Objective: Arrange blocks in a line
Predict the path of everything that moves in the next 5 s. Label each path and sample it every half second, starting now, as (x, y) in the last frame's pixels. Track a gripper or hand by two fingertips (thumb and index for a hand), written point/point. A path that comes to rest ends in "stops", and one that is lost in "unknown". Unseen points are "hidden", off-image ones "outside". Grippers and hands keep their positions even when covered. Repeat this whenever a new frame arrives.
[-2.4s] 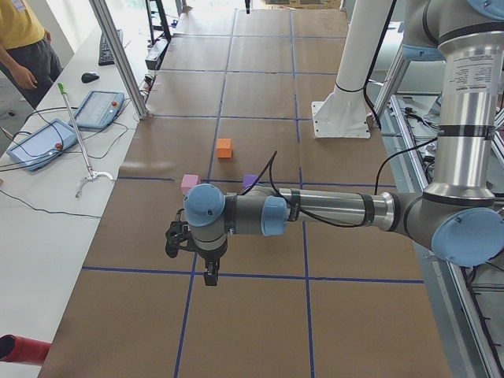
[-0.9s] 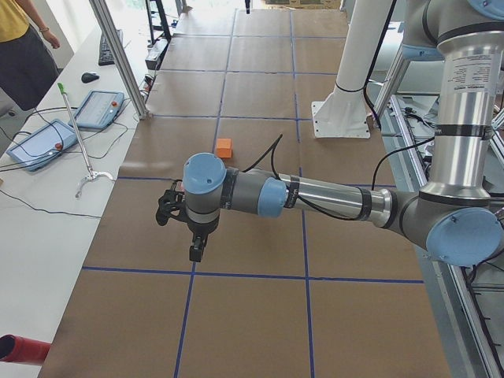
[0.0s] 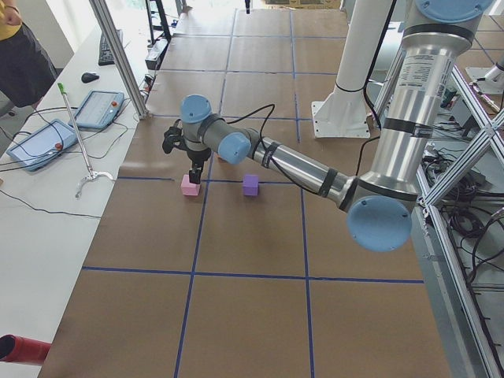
orange block: (224, 148) (224, 148) (224, 148) (224, 148) (224, 148) (224, 148) (224, 146) (221, 141) (218, 136) (218, 146) (219, 164)
human hand on the left: (18, 13)/(20, 21) outside outside outside outside outside (17, 56)/(16, 61) outside outside outside outside
human hand on the right: outside outside outside outside outside outside (54, 14)/(60, 16) (40, 30)/(45, 32) (25, 45)/(31, 48) (29, 48)/(34, 52) (43, 44)/(47, 48)
robot's left gripper: (197, 183)/(205, 163) (211, 146)/(217, 129) (215, 147)/(220, 133) (220, 146)/(222, 132) (222, 150)/(224, 136) (221, 154)/(224, 140) (222, 156)/(224, 143) (222, 156)/(224, 146) (219, 145)/(220, 136) (214, 153)/(216, 144) (217, 179)/(219, 169)

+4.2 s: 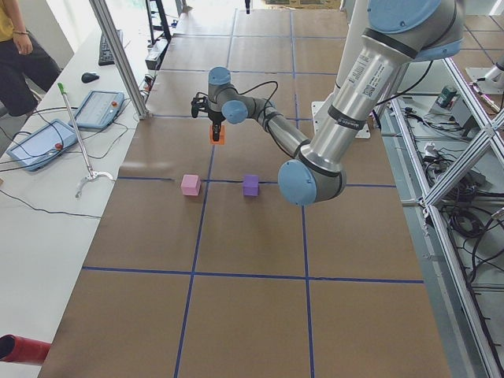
orange block: (217, 135) (218, 153) (219, 170) (219, 180) (216, 183) stops
human hand on the right: (20, 51)/(25, 54) (34, 47)/(39, 51) (48, 42)/(52, 47) outside outside outside outside (72, 22)/(76, 25) (74, 25)/(76, 29) stops
robot's left gripper: (216, 142)/(217, 133) (215, 166)/(216, 156) (218, 182)/(220, 172) (217, 188)/(218, 178) (214, 190)/(216, 180) (216, 192)/(218, 182) (217, 191)/(219, 182) (217, 192)/(219, 182) (217, 193)/(219, 183) (216, 195)/(219, 177) (209, 180)/(212, 161)

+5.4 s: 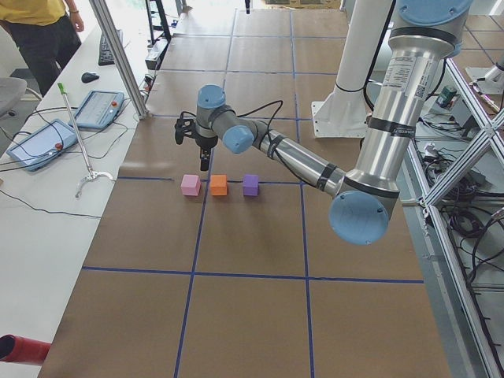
human hand on the right: (76, 28)/(79, 31) (76, 27)/(79, 31) (76, 27)/(79, 30) (77, 26)/(80, 29) (77, 27)/(80, 30) (64, 33)/(68, 37) (45, 41)/(49, 45) (26, 50)/(31, 53) (37, 50)/(42, 53) (48, 49)/(54, 52) (57, 48)/(62, 51)
robot's left gripper: (204, 171)/(205, 151) (190, 187)/(196, 167) (170, 232)/(180, 208) (172, 260)/(180, 232) (184, 276)/(191, 246) (191, 282)/(196, 252) (196, 281)/(201, 250) (201, 283)/(205, 253) (205, 279)/(208, 249) stops

